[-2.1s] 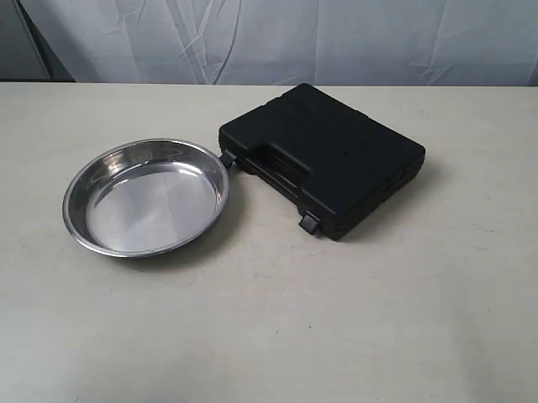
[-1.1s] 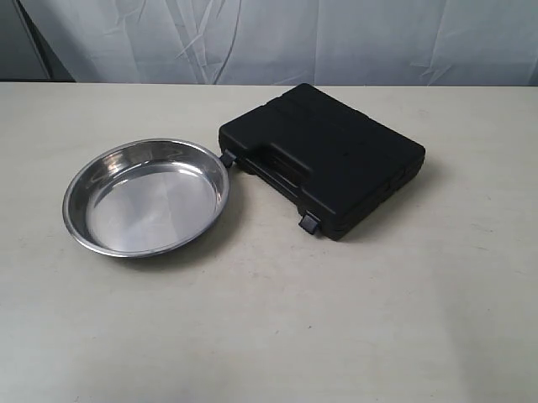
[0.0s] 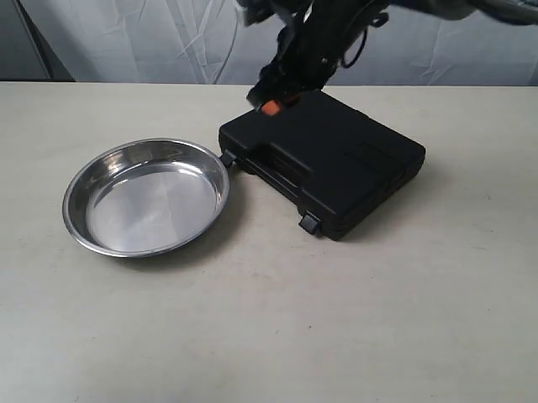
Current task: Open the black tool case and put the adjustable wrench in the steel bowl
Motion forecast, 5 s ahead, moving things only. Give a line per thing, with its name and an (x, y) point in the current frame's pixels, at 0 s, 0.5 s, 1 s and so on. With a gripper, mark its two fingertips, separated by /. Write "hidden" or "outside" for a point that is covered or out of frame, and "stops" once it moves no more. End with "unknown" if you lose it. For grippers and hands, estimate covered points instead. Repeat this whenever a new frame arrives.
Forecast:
black tool case: (322, 160) (322, 160) (322, 160) (322, 160) (320, 158) (317, 156) (314, 153) (311, 151) (308, 149) stops
left gripper: outside outside outside outside outside outside outside outside (76, 87)/(90, 51) (156, 105)/(159, 68) (223, 108)/(219, 73)
right gripper: (266, 112)/(251, 101) (263, 163)/(245, 159) (260, 174)/(243, 169) (259, 183)/(241, 178) (260, 180)/(241, 176) (261, 168)/(240, 167) (262, 156)/(239, 157) (259, 147)/(236, 148) (258, 143)/(234, 145) (260, 139)/(235, 140) (263, 122)/(238, 124)

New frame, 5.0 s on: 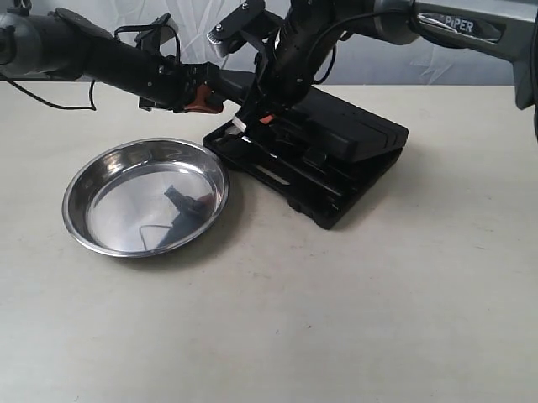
black tool case: (308, 146) (308, 145) (308, 142) (308, 140) (312, 136) (317, 129) (324, 118) (336, 114) (353, 123) (351, 132) (351, 132)
adjustable wrench with black handle: hidden (316, 154) (315, 155) (315, 155) (319, 153) (325, 149) (330, 147) (331, 147) stops
left gripper: (223, 108)/(219, 73) (225, 100)/(221, 65) (228, 87)/(223, 52) (231, 78)/(224, 40) (233, 76)/(225, 39) (235, 76)/(225, 38) (235, 76)/(225, 38) (234, 78)/(225, 42) (233, 83)/(224, 48) (230, 91)/(224, 57) (203, 77)/(203, 51)
right gripper: (263, 122)/(238, 124) (262, 110)/(239, 111) (256, 89)/(233, 84) (260, 110)/(232, 107) (276, 115)/(245, 118) (287, 110)/(258, 116) (302, 89)/(278, 90) (337, 69)/(315, 65) (387, 65)/(367, 57) (371, 73)/(345, 65) (387, 75)/(363, 64)

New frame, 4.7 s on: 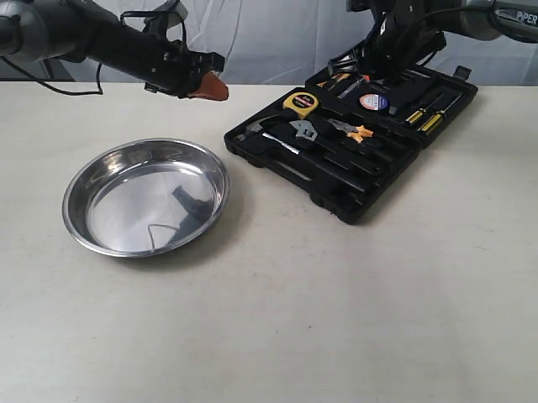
left gripper: (228, 96)/(224, 63) (187, 65)/(189, 43) (139, 53)/(138, 36) (96, 106)/(80, 110) (76, 138)/(49, 161) (66, 132)/(34, 166) (61, 129)/(26, 171) (62, 131)/(26, 174) (63, 133)/(27, 176) (65, 135)/(27, 178) (67, 138)/(28, 181)
right gripper: (364, 79)/(332, 68) (402, 73)/(384, 61) (457, 101)/(434, 86) (493, 137)/(461, 122) (458, 121)/(427, 105) (388, 76)/(364, 59) (356, 57)/(335, 40) (380, 75)/(359, 61) (389, 89)/(360, 68) (354, 99)/(324, 76) (316, 113)/(295, 98)

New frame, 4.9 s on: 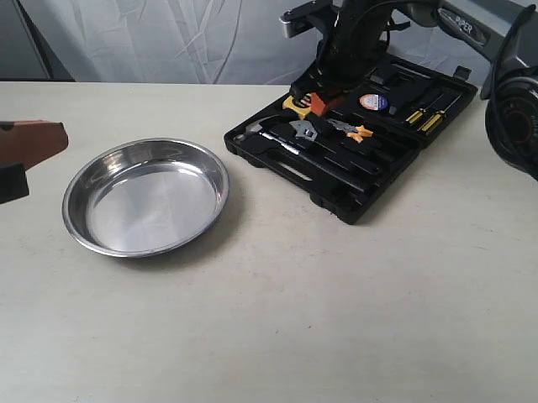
adjustable wrench with black handle: (335, 148) (335, 148) (335, 148) (336, 147) (338, 142) (340, 138) (336, 134) (328, 126) (319, 117) (223, 136) (181, 170)
left gripper: (67, 138)/(28, 181) (68, 139)/(28, 182) (69, 139)/(29, 183) (64, 136)/(26, 179) (40, 118)/(13, 159) (15, 101)/(0, 139) outside outside outside outside outside
right gripper: (315, 109)/(294, 94) (319, 131)/(298, 116) (321, 145)/(300, 130) (318, 145)/(300, 131) (319, 138)/(301, 123) (320, 131)/(302, 116) (317, 130)/(299, 114) (310, 120)/(291, 103) (301, 107)/(282, 91) (205, 134)/(182, 125) (160, 169)/(137, 163)

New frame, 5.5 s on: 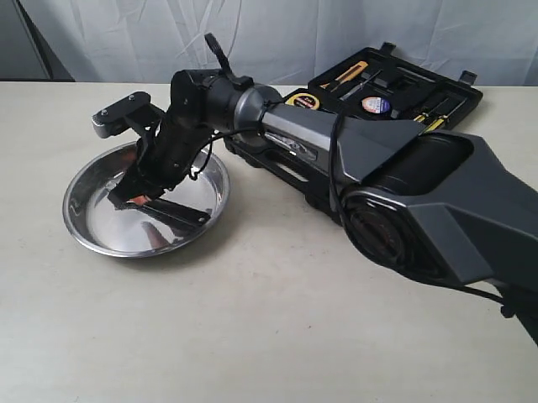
right gripper: (134, 203)/(113, 199) (174, 144)/(145, 134) (225, 71)/(188, 55) outside outside outside outside outside outside outside outside

